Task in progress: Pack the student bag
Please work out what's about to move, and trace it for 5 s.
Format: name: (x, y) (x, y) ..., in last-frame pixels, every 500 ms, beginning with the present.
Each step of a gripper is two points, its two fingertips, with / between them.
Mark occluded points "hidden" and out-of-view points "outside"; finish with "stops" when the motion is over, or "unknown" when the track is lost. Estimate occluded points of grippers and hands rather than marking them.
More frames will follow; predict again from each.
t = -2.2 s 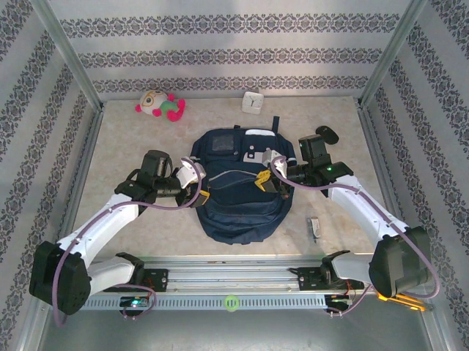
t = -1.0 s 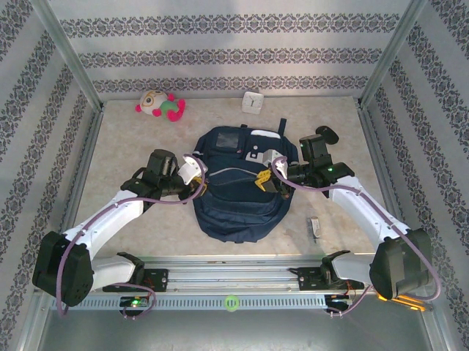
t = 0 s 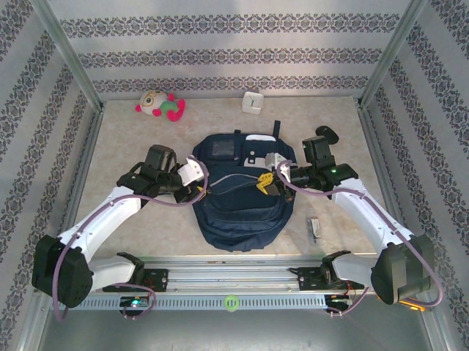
navy blue backpack: (243, 190) (243, 191) (243, 191) (248, 186) (251, 186) (251, 186) (245, 188) (231, 188) (216, 181) (207, 177) (207, 177)
robot's left gripper: (199, 177)/(204, 191) (203, 188)/(205, 202) (207, 191)/(207, 192) (207, 176)/(207, 176) (199, 163)/(207, 176) (229, 169)/(232, 191) (231, 171)/(231, 172) (209, 174)/(210, 176) (202, 175)/(203, 176) (192, 170)/(193, 171) (192, 170)/(193, 171)
robot's right gripper: (257, 186)/(257, 186) (257, 189)/(257, 189) (257, 189)/(257, 189) (258, 190)/(258, 190) (258, 188)/(258, 188) (258, 188)/(258, 188) (259, 187)/(262, 179) (271, 188)/(282, 191) (251, 171)/(258, 175) (257, 149)/(269, 153) (304, 197)/(322, 206)

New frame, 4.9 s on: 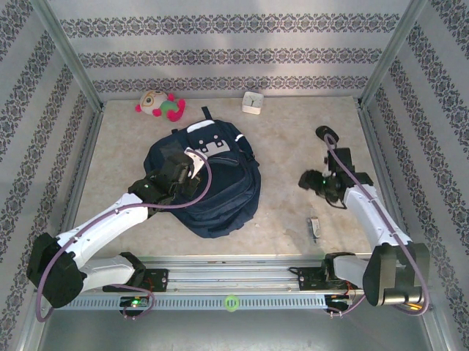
clear plastic stationery case: (314, 229) (314, 229) (310, 232) (307, 229) (305, 216) (305, 214) (299, 200) (255, 182) (232, 177) (229, 177) (225, 178)
robot's left gripper: (192, 170)/(193, 171) (192, 170)/(193, 171) (192, 171)/(193, 171) (193, 170)/(194, 171) (194, 170)/(195, 171) (195, 170)/(196, 171) (196, 171)/(197, 172) (200, 171)/(201, 172) stops
robot's right gripper: (303, 183)/(320, 191) (303, 212)/(320, 220) (297, 219)/(315, 226) (300, 218)/(311, 221) (298, 200)/(316, 205) (297, 218)/(313, 222) (297, 205)/(307, 208) (249, 186)/(256, 189) (225, 180)/(231, 185) (219, 172)/(226, 183) (219, 176)/(226, 187)

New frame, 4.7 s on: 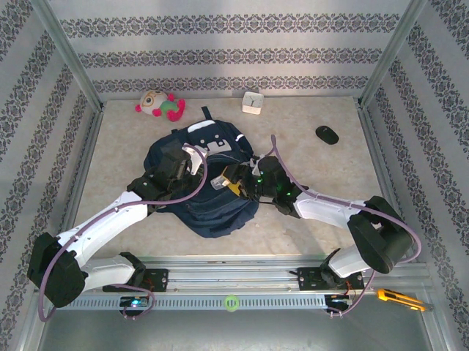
clear plastic stationery case: (228, 178) (223, 178) (224, 178) (224, 177) (220, 173) (214, 172) (215, 174) hidden hidden hidden hidden
robot's left gripper: (202, 170)/(203, 171) (202, 170)/(203, 170) (202, 169)/(203, 170) (202, 169)/(203, 170) (202, 169)/(203, 170) (204, 170)/(206, 170) (189, 157)/(203, 163) (165, 169)/(179, 167) (168, 173)/(181, 171) (168, 177)/(180, 174) (169, 175)/(182, 175)
robot's right gripper: (222, 174)/(229, 184) (216, 177)/(224, 188) (225, 180)/(231, 188) (243, 180)/(248, 185) (237, 171)/(239, 172) (225, 170)/(229, 173) (246, 166)/(256, 167) (216, 203)/(217, 185) (222, 216)/(218, 199) (229, 214)/(223, 194) (225, 195)/(225, 195)

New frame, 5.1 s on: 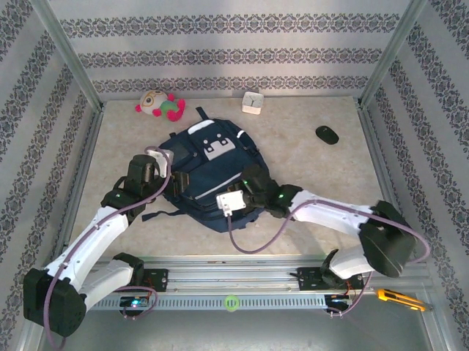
robot's left gripper: (171, 175)/(185, 177) (186, 192)/(191, 206) (197, 201)/(198, 208) (201, 206)/(201, 206) (206, 209)/(206, 209) (207, 208)/(207, 208) (215, 213)/(215, 213) (228, 216)/(231, 219) (218, 197)/(224, 215) (224, 193)/(225, 209) (228, 200)/(228, 201)
robot's right gripper: (230, 194)/(230, 194) (241, 196)/(241, 196) (241, 196)/(241, 196) (240, 193)/(240, 193) (238, 198)/(244, 179) (261, 197)/(276, 197) (256, 198)/(260, 200) (256, 191)/(257, 192) (264, 171)/(270, 175) (262, 188)/(271, 188) (249, 208)/(258, 205)

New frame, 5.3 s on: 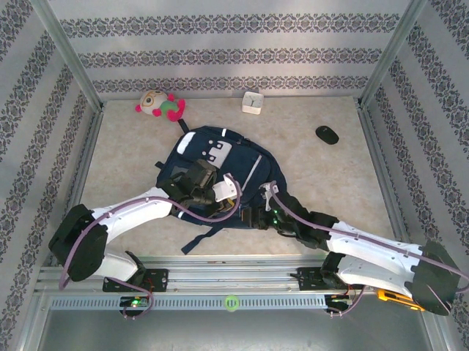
navy blue backpack: (221, 179) (222, 181) (222, 181) (222, 182) (222, 183) (221, 183) (219, 183) (218, 183) (215, 183) (211, 185) (211, 188)
robot's left gripper: (232, 203)/(232, 203) (236, 203)/(236, 203) (237, 203)/(238, 204) (239, 204)/(239, 204) (240, 201)/(240, 202) (239, 198)/(239, 199) (235, 200)/(235, 201) (230, 204)/(230, 204) (224, 203)/(224, 203) (195, 192)/(205, 206) (162, 203)/(179, 200)
robot's right gripper: (243, 213)/(254, 211) (240, 211)/(251, 209) (243, 209)/(255, 207) (245, 207)/(254, 206) (251, 203)/(256, 202) (259, 197)/(262, 196) (268, 192)/(272, 192) (260, 198)/(266, 196) (259, 195)/(259, 195) (248, 207)/(248, 207) (244, 215)/(244, 214)

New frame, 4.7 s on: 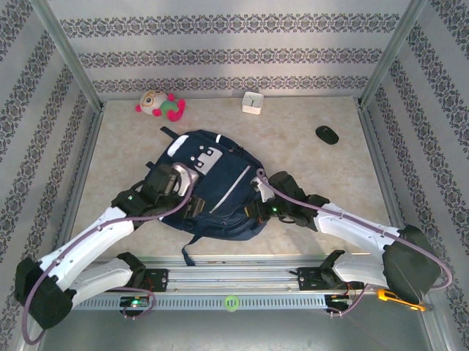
navy blue backpack: (210, 186) (215, 185) (221, 181) (220, 181) (220, 181) (219, 181) (218, 181) (217, 181) stops
robot's left gripper: (185, 194)/(200, 202) (166, 199)/(182, 195) (181, 167)/(197, 169) (216, 191)/(221, 210) (219, 203)/(220, 204) (221, 203)/(221, 204) (219, 202)/(219, 202) (207, 195)/(212, 207) (226, 189)/(233, 207) (228, 198)/(228, 198) (228, 197)/(229, 198)
robot's right gripper: (246, 210)/(246, 210) (240, 218)/(240, 218) (235, 216)/(235, 216) (235, 214)/(236, 214) (236, 210)/(236, 210) (229, 211)/(232, 208) (241, 203)/(241, 203) (251, 198)/(252, 198) (250, 198)/(256, 195) (249, 207)/(254, 200) (243, 206)/(248, 198)

